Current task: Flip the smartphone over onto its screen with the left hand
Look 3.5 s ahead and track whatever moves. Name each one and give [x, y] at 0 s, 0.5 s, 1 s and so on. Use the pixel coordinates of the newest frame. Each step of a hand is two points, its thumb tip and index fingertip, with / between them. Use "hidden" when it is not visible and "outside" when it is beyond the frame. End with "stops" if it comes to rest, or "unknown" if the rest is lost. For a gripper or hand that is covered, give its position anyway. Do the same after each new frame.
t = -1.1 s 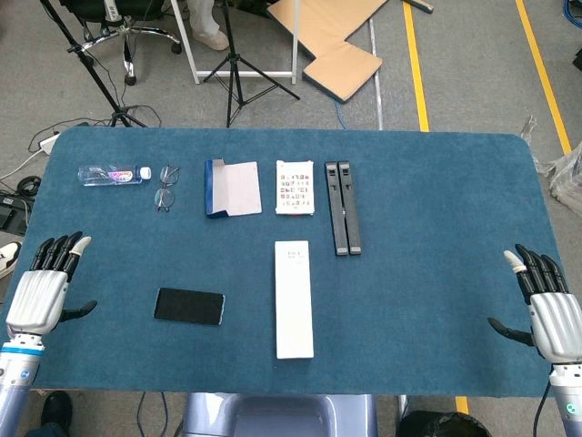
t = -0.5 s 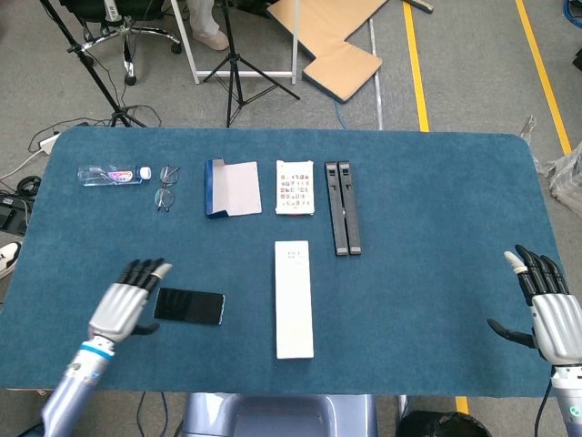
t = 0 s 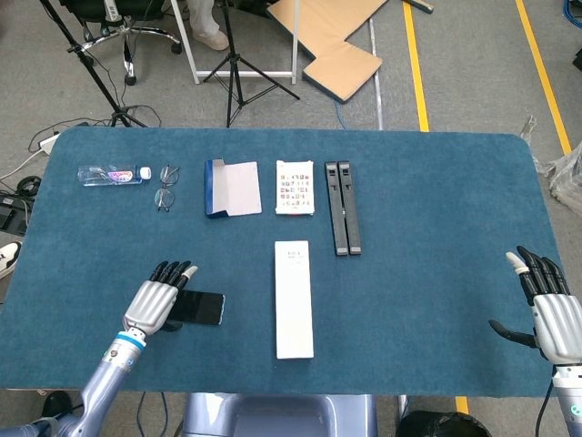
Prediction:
light blue smartphone: [189, 306] [189, 306] [189, 305] [187, 306] [184, 308] [190, 297] [195, 281] [196, 283]
left hand: [180, 325]/[195, 267] [185, 325]/[200, 268] [184, 324]/[201, 276] [178, 323]/[196, 289] [174, 322]/[192, 293] [182, 302]/[195, 286] [187, 276]/[200, 259] [177, 266]/[184, 221]

